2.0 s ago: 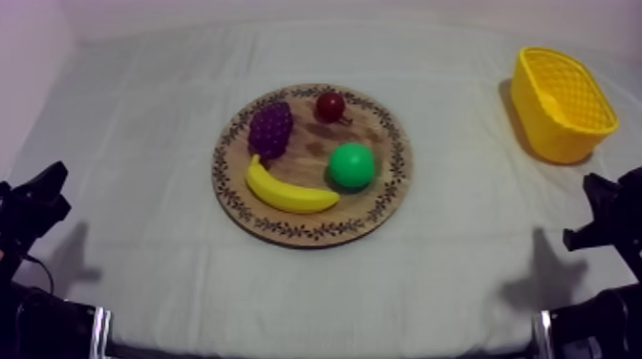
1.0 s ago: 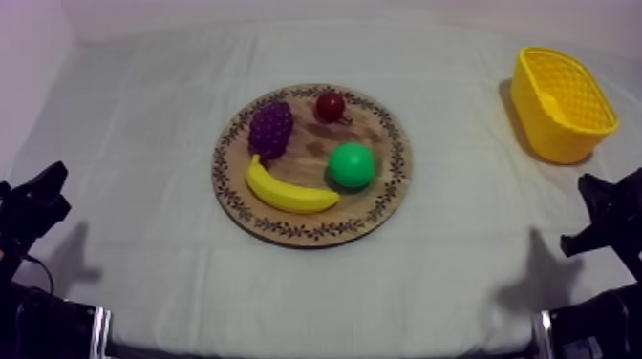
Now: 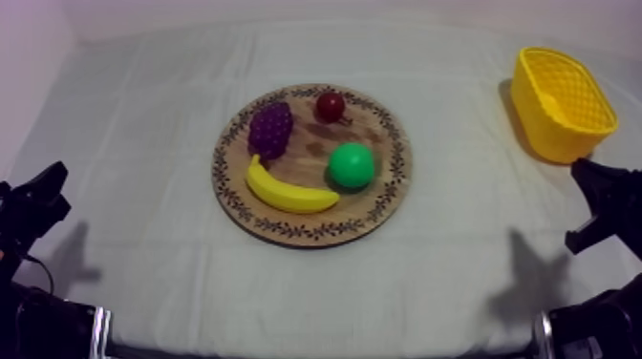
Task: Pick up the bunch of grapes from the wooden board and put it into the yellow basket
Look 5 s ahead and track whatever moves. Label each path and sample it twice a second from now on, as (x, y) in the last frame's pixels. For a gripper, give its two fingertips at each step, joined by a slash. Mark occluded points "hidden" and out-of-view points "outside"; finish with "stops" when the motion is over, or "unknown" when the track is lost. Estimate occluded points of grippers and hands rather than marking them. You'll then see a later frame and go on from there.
robot's right gripper: (581, 171)/(582, 171) (580, 106)/(581, 106) outside outside outside (293, 6)/(293, 6) (282, 62)/(288, 60) (251, 76)/(299, 60) (239, 84)/(300, 64) (238, 107)/(293, 89) (242, 129)/(292, 111)

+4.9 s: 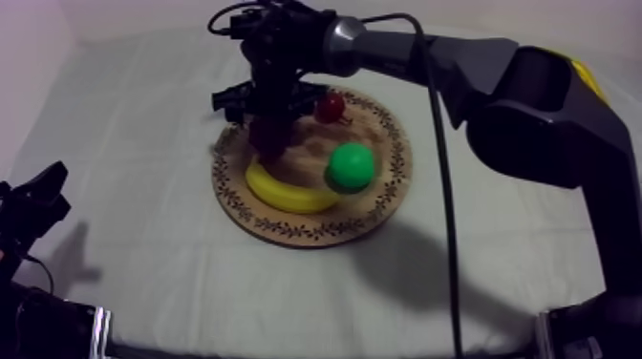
purple bunch of grapes: (271, 130) (272, 128) (294, 91) (364, 16) hidden (560, 1) (592, 40) (576, 77) (563, 101) (560, 116) (560, 119)
robot's right gripper: (241, 125)/(292, 107) (251, 129)/(290, 115) (270, 88)/(310, 75) (335, 10)/(379, 1) outside outside (573, 25)/(606, 26) (558, 75)/(590, 74) (541, 84)/(579, 85) (551, 72)/(592, 75) (591, 49)/(629, 55)

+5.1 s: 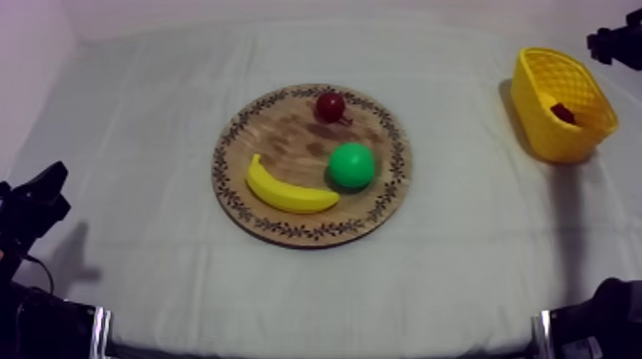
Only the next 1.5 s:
robot's right gripper: (596, 48)/(633, 53) (607, 69)/outside (592, 123)/(630, 119) (580, 176)/(612, 168)

